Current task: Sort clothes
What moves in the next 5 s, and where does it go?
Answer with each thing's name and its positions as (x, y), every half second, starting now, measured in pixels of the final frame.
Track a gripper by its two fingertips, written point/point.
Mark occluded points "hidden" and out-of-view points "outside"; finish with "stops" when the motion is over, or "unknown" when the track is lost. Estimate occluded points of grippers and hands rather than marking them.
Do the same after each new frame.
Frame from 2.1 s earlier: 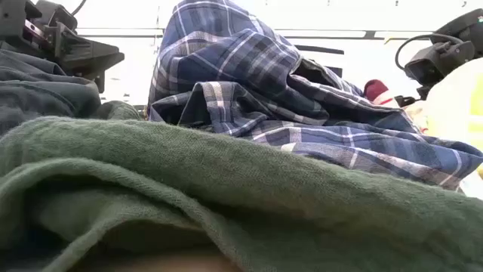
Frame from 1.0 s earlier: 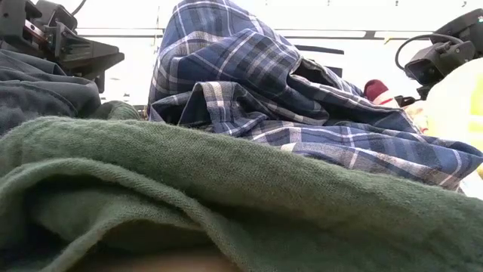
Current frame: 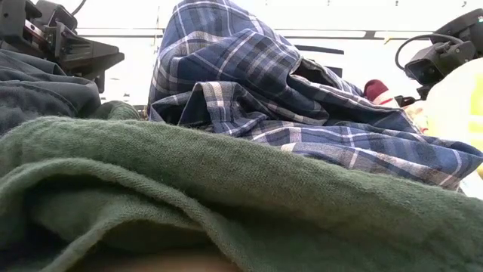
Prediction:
robot's right gripper: (393, 134)/(374, 133) (393, 134)/(374, 133) (393, 134)/(374, 133) (393, 134)/(374, 133) (392, 131)/(374, 132) (390, 123)/(376, 135) (363, 120)/(362, 127) (413, 79)/(409, 91) (462, 87)/(453, 97) outside/(481, 98) outside

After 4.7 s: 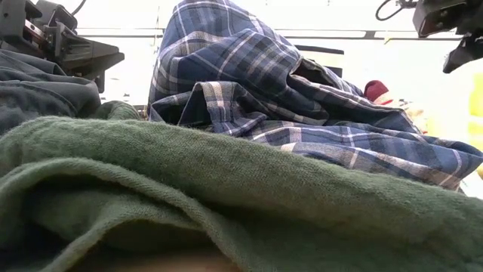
yellow garment: (457, 121) (459, 122) (442, 92) (421, 66) (366, 56) (318, 48) (319, 55) (321, 65) stops
robot's right gripper: outside outside (462, 35)/(462, 35) outside outside outside outside (261, 45)/(261, 45) (268, 93)/(274, 97) (281, 30)/(288, 39) (343, 1)/(351, 9)

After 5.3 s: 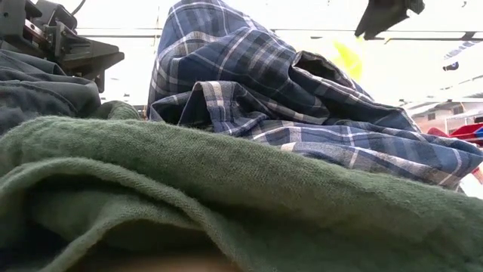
yellow garment: (321, 66) (321, 66) (315, 65) (297, 23) hidden hidden hidden hidden hidden hidden hidden
robot's left gripper: (123, 56)/(118, 51) (123, 56)/(118, 51) (123, 56)/(118, 51) (123, 56)/(118, 51) (123, 56)/(118, 51) (123, 56)/(118, 51) (123, 56)/(118, 51) (125, 50)/(121, 43) (123, 57)/(120, 50) (89, 70)/(88, 63) (83, 78)/(82, 67)
robot's right gripper: (356, 40)/(365, 43) (338, 85)/(350, 84) (331, 71)/(332, 71) outside (260, 41)/(262, 41) (252, 67)/(259, 70) (295, 8)/(302, 19) (357, 14)/(363, 24) (373, 54)/(380, 62) (375, 50)/(381, 58) (376, 47)/(381, 55)

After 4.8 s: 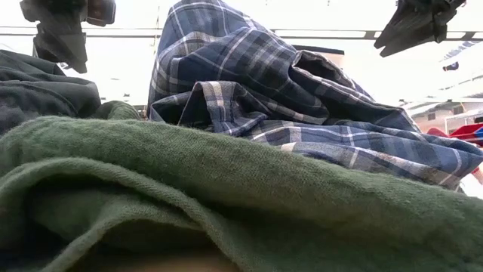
dark grey garment: (41, 94) (41, 94) (41, 94) (42, 83) (62, 64) (124, 57) (184, 39) (217, 40) (223, 45) stops
robot's left gripper: (86, 73)/(86, 63) (71, 103)/(68, 96) (52, 115)/(50, 113) (75, 48)/(75, 48) outside outside outside outside (233, 53)/(234, 53) (222, 102)/(229, 99) (210, 134)/(218, 133)
robot's right gripper: (376, 47)/(381, 56) (377, 49)/(382, 57) (396, 69)/(400, 78) (398, 87)/(404, 94) (398, 93)/(403, 98) (396, 92)/(401, 97) stops

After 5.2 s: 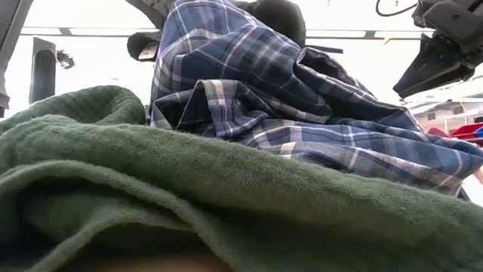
dark grey garment: (223, 45) (223, 45) (223, 45) (223, 45) (223, 45) (223, 41) (211, 44) (202, 47) (198, 48) (194, 49) hidden
robot's left gripper: (213, 126)/(221, 124) (221, 62)/(228, 58) (193, 17)/(198, 10) (196, 19)/(197, 17) (225, 52)/(230, 51) (251, 5)/(262, 8) (229, 28)/(239, 34) (236, 58)/(244, 56) (209, 44)/(215, 41) (167, 34)/(172, 32) (161, 39)/(166, 37)

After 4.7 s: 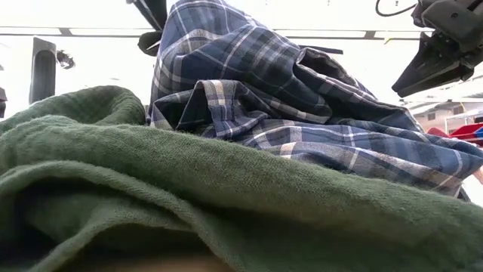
blue plaid shirt: (285, 104) (285, 104) (285, 104) (285, 104) (285, 104) (285, 104) (285, 104) (285, 104) (288, 107) (297, 115) (293, 98)
robot's left gripper: (162, 34)/(167, 33) (157, 48)/(161, 48) (182, 29)/(182, 29) (227, 37)/(228, 37) (222, 58)/(229, 57) (216, 24)/(221, 20) outside (149, 24)/(146, 9) (136, 43)/(132, 30) (142, 40)/(140, 27) (149, 46)/(149, 38)
robot's right gripper: (394, 89)/(399, 95) (394, 89)/(399, 95) (394, 89)/(399, 95) (393, 89)/(399, 95) (394, 89)/(399, 95) (395, 90)/(400, 96) (381, 69)/(382, 78) (324, 41)/(321, 54) (272, 72)/(265, 83) (280, 143)/(277, 143) (251, 5)/(251, 5)

